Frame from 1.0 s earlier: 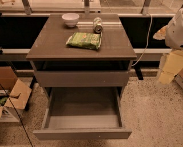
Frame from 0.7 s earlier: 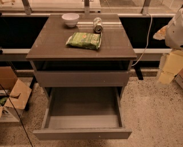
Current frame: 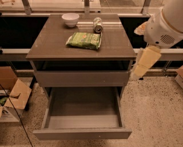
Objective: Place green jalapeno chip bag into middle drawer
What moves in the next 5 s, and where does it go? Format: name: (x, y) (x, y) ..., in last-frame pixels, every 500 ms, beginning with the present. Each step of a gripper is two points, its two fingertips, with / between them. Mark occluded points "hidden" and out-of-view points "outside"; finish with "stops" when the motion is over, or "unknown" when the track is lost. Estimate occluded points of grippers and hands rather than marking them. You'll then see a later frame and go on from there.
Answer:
green jalapeno chip bag: (84, 40) (84, 40) (84, 40) (84, 40) (84, 40) (84, 40) (84, 40) (84, 40) (84, 40) (81, 41) (81, 40)
robot gripper with yellow fingers: (134, 78)/(135, 32) (122, 72)/(124, 29) (121, 72)/(124, 30) (111, 65)/(115, 31) (101, 58)/(105, 32) (92, 53)/(97, 32) (86, 52)/(92, 33) (80, 50)/(87, 34) (77, 48)/(84, 35) (78, 45)/(82, 38) (81, 41)/(83, 38)

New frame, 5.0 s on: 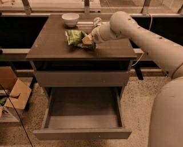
green jalapeno chip bag: (81, 40) (85, 38) (90, 40) (95, 55) (95, 76) (93, 83) (91, 91) (89, 98) (87, 103) (87, 107) (88, 111)
robot gripper with yellow fingers: (81, 41)/(83, 38) (86, 39)/(88, 36) (91, 40)/(93, 37) (96, 55)/(97, 52) (96, 76)/(98, 72) (94, 83)/(95, 80) (91, 91)/(93, 88) (89, 98)/(91, 95) (87, 103)/(89, 100) (88, 107)/(90, 105) (88, 111)/(90, 109)

